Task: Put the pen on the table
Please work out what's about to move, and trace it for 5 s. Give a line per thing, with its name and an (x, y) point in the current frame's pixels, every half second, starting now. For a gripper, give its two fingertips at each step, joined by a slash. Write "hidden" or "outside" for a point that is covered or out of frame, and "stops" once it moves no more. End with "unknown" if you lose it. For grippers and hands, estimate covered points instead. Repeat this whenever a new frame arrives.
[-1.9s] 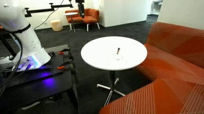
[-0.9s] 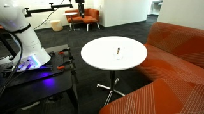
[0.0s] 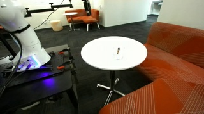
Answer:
gripper: (89, 16)/(90, 15) (97, 16)/(100, 14) (97, 17)/(101, 15) (98, 18)/(105, 14) (99, 18)/(108, 14) (99, 18)/(109, 14) (103, 20)/(114, 16) (105, 23)/(116, 21) (106, 27)/(118, 24) (106, 28)/(119, 26) (109, 30)/(121, 27)

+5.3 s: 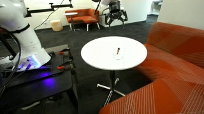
gripper: (111, 30)/(123, 28) (114, 34)/(124, 32) (115, 39)/(124, 38) (117, 41)/(121, 40) (114, 42)/(120, 42) (114, 44)/(118, 44) (114, 44)/(119, 44) (117, 43)/(122, 43) (118, 45)/(123, 45) (117, 46)/(121, 46) (117, 47)/(121, 47)

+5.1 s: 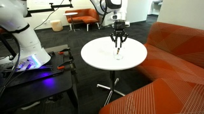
orange and black pen: (118, 51) (118, 51) (118, 51) (118, 51) (118, 51) (118, 49) (117, 45) (115, 39) (116, 33) (116, 31) (114, 31)
gripper: (117, 47)/(121, 47) (116, 49)/(120, 49) (116, 49)/(120, 49) (116, 50)/(120, 50) (117, 50)/(120, 50) (117, 49)/(120, 49) (116, 44)/(118, 45) (113, 37)/(116, 38) (115, 32)/(118, 31) (117, 29)/(119, 29) (115, 29)/(117, 28)

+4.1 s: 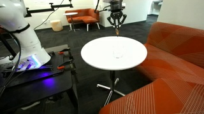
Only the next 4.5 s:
orange and black pen: (117, 31) (115, 31) (114, 31) (112, 31) (111, 32) (109, 33) (107, 34) (107, 41) (106, 44) (106, 44)
gripper: (116, 31)/(119, 31) (117, 29)/(119, 29) (114, 29)/(116, 28) (112, 30)/(114, 30) (112, 32)/(113, 31) (110, 32)/(111, 32) (108, 33)/(109, 33) (106, 34)/(108, 34) (107, 33)/(109, 33) (107, 32)/(109, 33)

